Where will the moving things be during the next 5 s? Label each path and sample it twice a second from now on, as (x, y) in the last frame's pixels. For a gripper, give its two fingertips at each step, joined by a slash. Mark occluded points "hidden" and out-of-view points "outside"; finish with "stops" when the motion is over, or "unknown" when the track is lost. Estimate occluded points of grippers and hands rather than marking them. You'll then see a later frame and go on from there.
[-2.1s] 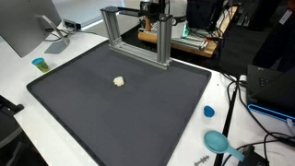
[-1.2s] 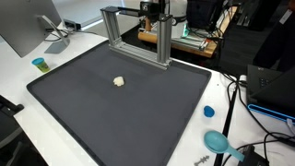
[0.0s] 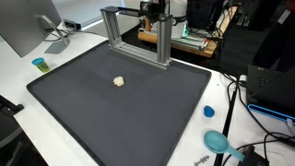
gripper: outside outside outside (139, 1)/(154, 4) (138, 3)/(153, 7) (140, 6)/(150, 8) (140, 6)/(151, 8) (141, 6)/(150, 8) (139, 3)/(153, 6) (141, 5)/(151, 7) (141, 4)/(151, 6)

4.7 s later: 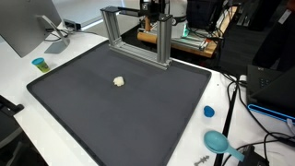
gripper: (141, 4)/(151, 7) (140, 4)/(152, 6) (141, 5)/(151, 6) (139, 4)/(152, 6) (136, 1)/(152, 3) (138, 1)/(153, 4) (138, 2)/(153, 6) (138, 5)/(152, 8) stops

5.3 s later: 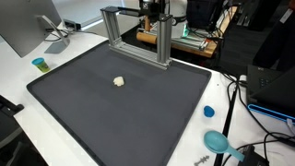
wooden hand roller: (147, 30) (148, 29) (146, 29) (123, 19) (116, 20) (114, 28) (112, 40) (113, 47) (115, 55) (116, 60) (118, 62)
gripper: (141, 6)/(154, 8) (144, 8)/(151, 9) (142, 6)/(148, 6) outside outside outside (101, 18)/(105, 21) (106, 32)/(111, 36) (107, 32)/(111, 36) (110, 40)/(114, 43) (111, 43)/(116, 47)

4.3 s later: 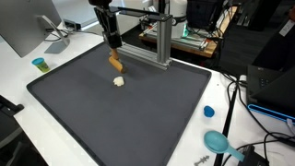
wooden hand roller: (116, 59) (117, 61) (118, 63) (119, 65) (116, 67) (116, 71) (117, 74) (117, 76) (114, 79) (106, 75) (104, 70)
gripper: (108, 36)/(113, 40) (110, 41)/(115, 45) (112, 43)/(116, 47) (112, 45)/(116, 49) (109, 46)/(113, 50) (108, 49)/(112, 53) (109, 53)/(113, 58) (108, 55)/(112, 60) (103, 57)/(106, 62) (96, 58)/(98, 63) (93, 44)/(96, 49)

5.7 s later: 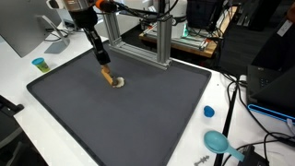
wooden hand roller: (108, 75) (113, 74) (118, 73) (121, 73) (116, 66) (117, 72) (117, 75) (115, 78) (113, 81) (113, 80) (114, 78)
gripper: (98, 52)/(102, 57) (103, 55)/(108, 60) (106, 55)/(111, 59) (107, 56)/(112, 61) (104, 47)/(109, 50) (106, 52)/(111, 56) (106, 56)/(111, 60) (102, 59)/(107, 64) (98, 62)/(102, 67) (87, 54)/(90, 60) (97, 54)/(101, 59)

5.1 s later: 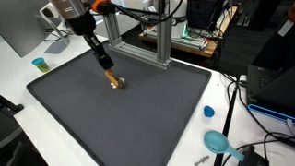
wooden hand roller: (114, 77) (116, 78) (120, 77) (126, 75) (123, 64) (117, 52) (121, 53) (119, 65) (114, 70) (117, 73) (120, 80)
gripper: (100, 56)/(105, 61) (103, 59)/(107, 64) (104, 59)/(109, 64) (111, 59)/(116, 64) (102, 43)/(108, 47) (103, 30)/(113, 32) (108, 33)/(119, 33) (109, 49)/(120, 47) (103, 55)/(113, 51) (109, 62)/(119, 58) (113, 69)/(123, 65)

